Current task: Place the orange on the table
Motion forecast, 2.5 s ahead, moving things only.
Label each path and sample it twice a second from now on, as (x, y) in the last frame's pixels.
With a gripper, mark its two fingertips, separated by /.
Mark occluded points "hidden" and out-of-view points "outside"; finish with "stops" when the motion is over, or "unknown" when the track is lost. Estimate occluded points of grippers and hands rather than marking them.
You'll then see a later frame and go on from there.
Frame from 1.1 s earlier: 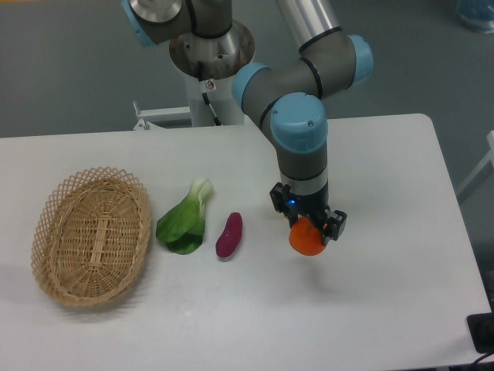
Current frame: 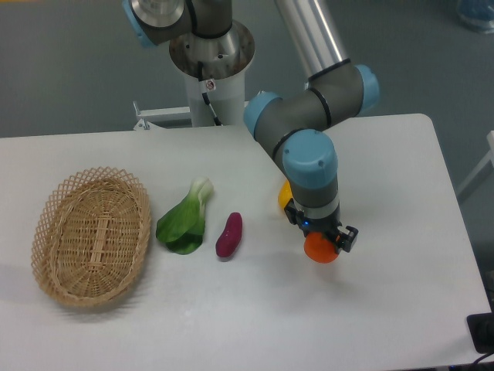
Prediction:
orange: (321, 246) (330, 254) (330, 260) stops
gripper: (333, 250)/(309, 237) (345, 257)/(320, 244) (350, 261)/(313, 245) (351, 269)/(308, 259) (339, 271)/(295, 261) (359, 259)/(314, 247)

